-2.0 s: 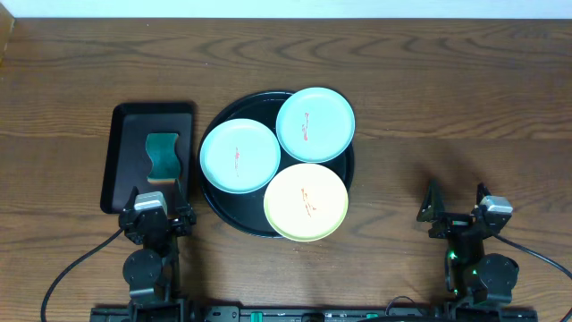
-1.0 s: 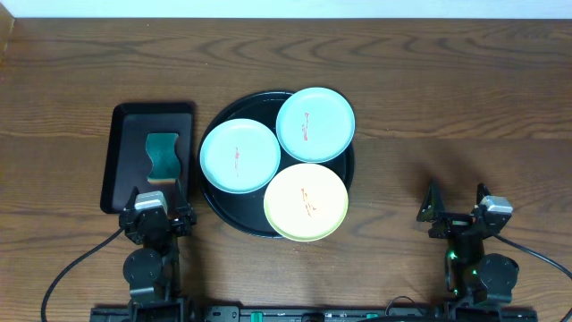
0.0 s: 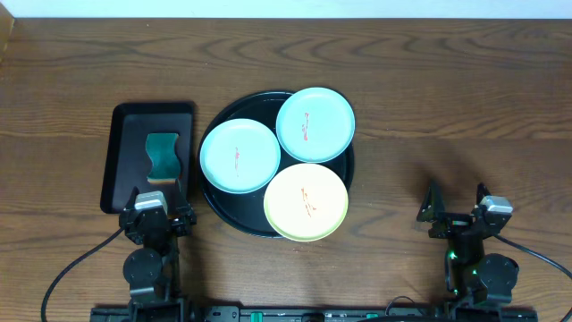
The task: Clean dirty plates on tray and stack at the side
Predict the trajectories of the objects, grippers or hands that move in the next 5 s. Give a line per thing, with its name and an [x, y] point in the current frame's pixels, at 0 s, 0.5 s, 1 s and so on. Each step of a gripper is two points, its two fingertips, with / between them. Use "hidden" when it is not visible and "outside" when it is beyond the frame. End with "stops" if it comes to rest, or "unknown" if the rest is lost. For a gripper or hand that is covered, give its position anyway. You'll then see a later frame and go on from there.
robot's left gripper: [138, 189]/[176, 182] [138, 189]/[176, 182] [138, 189]/[176, 182] [142, 184]/[180, 179] [123, 174]/[166, 168] [122, 158]/[166, 154] [119, 124]/[163, 119] [129, 110]/[169, 105] [113, 83]/[154, 78] [114, 89]/[154, 82] [112, 95]/[152, 87]
robot's right gripper: [432, 180]/[478, 185] [433, 180]/[481, 184] [435, 179]/[483, 183] [427, 176]/[479, 169] [429, 159]/[486, 142] [416, 105]/[463, 87] [397, 84]/[441, 67] [364, 71]/[394, 64] [278, 127]/[296, 125] [272, 155]/[283, 153] [276, 160]/[284, 158]

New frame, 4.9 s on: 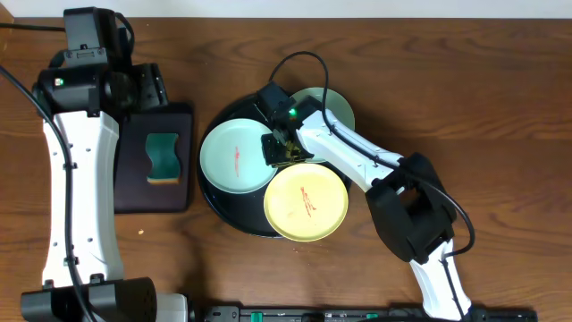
green and yellow sponge: [163, 157] [163, 157] [163, 157] [163, 157] [163, 157] [163, 157] [163, 157] [165, 157] [163, 143] [171, 133] [195, 138]
robot's left gripper: [114, 94]/[154, 87] [111, 97]/[151, 88] [128, 125]/[159, 118] [151, 150]/[166, 144] [154, 158]/[166, 153] [151, 160]/[169, 153] [148, 154]/[166, 149] [165, 158]/[168, 157] [156, 146]/[159, 145] [167, 139]/[169, 138] [200, 137]/[203, 136]

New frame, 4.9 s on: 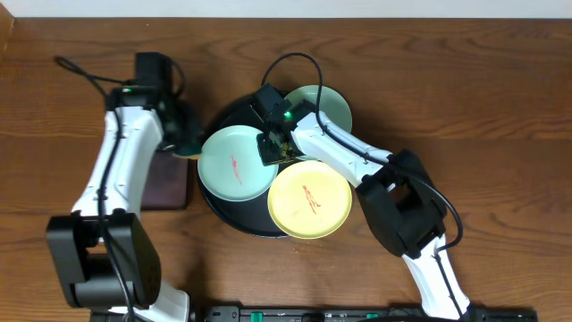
green and yellow sponge: [187, 133] [228, 157] [231, 161] [235, 165] [238, 168] [207, 148] [170, 126] [144, 126] [130, 130] stops
light blue plate: [238, 163] [239, 164] [239, 164] [239, 164] [240, 165] [238, 165] [236, 165] [246, 151] [251, 129] [257, 106] [319, 101]
robot's left gripper: [187, 135]/[189, 134] [224, 155]/[226, 155] [243, 166]/[245, 166] [236, 172]/[238, 171] [238, 168]/[240, 167] [212, 128]/[214, 128] [160, 115]/[162, 114] [121, 130]/[123, 129] stops
robot's right gripper: [276, 155]/[276, 155] [276, 155]/[276, 155] [277, 155]/[277, 155] [277, 155]/[277, 155] [277, 155]/[277, 155] [277, 155]/[277, 155] [273, 154]/[273, 154] [273, 133]/[273, 133] [282, 114]/[282, 114] [276, 92]/[276, 92] [274, 123]/[274, 123]

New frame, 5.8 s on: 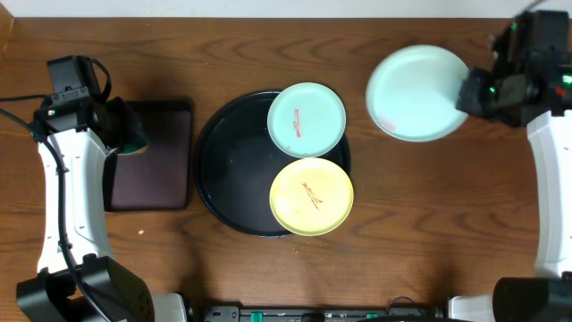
green and yellow sponge: [130, 130] [130, 130] [130, 130] [130, 130] [130, 130] [131, 131] [165, 134] [218, 154] [245, 174] [250, 179] [252, 181]
light blue plate: [417, 93] [410, 141] [404, 159] stops
yellow plate: [312, 197] [312, 197] [312, 197] [312, 197] [312, 195] [273, 172] [249, 179] stops
robot's left gripper: [120, 131]/[123, 129] [120, 131]/[123, 129] [121, 131]/[123, 129] [120, 131]/[123, 129] [120, 131]/[123, 129] [121, 132]/[123, 131] [157, 131]/[159, 130] [221, 156]/[223, 155] [248, 179]/[250, 178] [255, 174]/[257, 174] [247, 180]/[250, 179]
robot's right gripper: [469, 101]/[469, 101] [455, 150]/[455, 150] [434, 163]/[448, 169] [367, 156]/[386, 157] [345, 181]/[346, 181] [309, 157]/[309, 157] [283, 172]/[283, 172] stops

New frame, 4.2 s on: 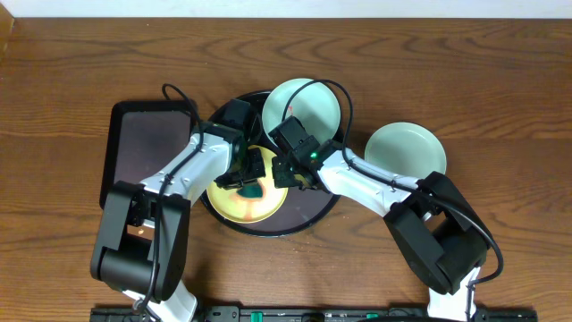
green and yellow sponge: [248, 178] [250, 180] [259, 189] [253, 182] [233, 180] [225, 166] [217, 152] [202, 140] [162, 137] [138, 135] [138, 135]
yellow plate: [248, 184] [248, 184] [248, 183] [246, 180] [245, 178] [246, 178] [246, 177] [250, 173] [264, 152] [267, 130] [265, 121]
robot's left gripper: [250, 180]/[252, 179] [247, 176]/[249, 175] [267, 190]/[269, 190] [249, 182]/[251, 182] [229, 182]/[231, 181] [258, 169]/[260, 169] [221, 169]/[224, 168] [188, 131]/[190, 130] [128, 134]/[130, 133] stops
robot's right gripper: [285, 173]/[285, 173] [286, 173]/[286, 173] [286, 173]/[286, 173] [285, 172]/[285, 172] [284, 173]/[284, 173] [286, 172]/[286, 172] [286, 172]/[286, 172] [286, 171]/[286, 171] [293, 127]/[293, 127] [293, 116]/[293, 116] [279, 95]/[279, 95]

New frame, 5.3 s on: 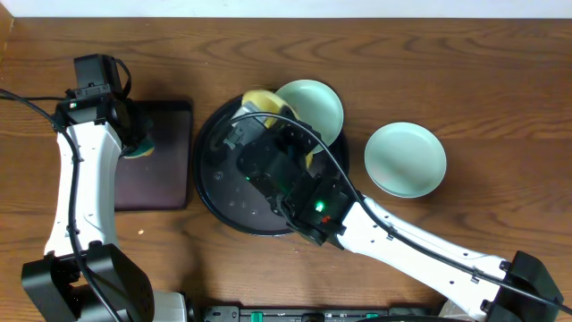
green and yellow sponge: [138, 135] [138, 135] [138, 135] [138, 135] [138, 135] [138, 135] [138, 135] [140, 135] [167, 129] [205, 130] [231, 136]
yellow plate: [277, 129] [330, 124] [384, 119] [396, 130] [399, 146] [400, 155] stops
light blue plate: [305, 117] [305, 117] [305, 117] [305, 117] [305, 117] [303, 117] [300, 118] [284, 119] [266, 153] [263, 162] [263, 163]
robot's left gripper: [127, 135]/[129, 133] [127, 135]/[129, 133] [127, 135]/[129, 133] [127, 135]/[129, 133] [127, 135]/[129, 133] [127, 135]/[129, 133] [127, 135]/[129, 134] [127, 136]/[129, 134] [159, 130]/[161, 129] [198, 128]/[201, 127] [245, 142]/[247, 142]
robot's right gripper: [286, 113]/[286, 113] [276, 134]/[276, 134] [420, 99]/[420, 99] [450, 143]/[450, 143] [423, 129]/[433, 132] [340, 87]/[357, 86] [333, 112]/[335, 112] [326, 105]/[326, 105] [298, 149]/[298, 149] [298, 155]/[298, 155] [298, 155]/[298, 155]

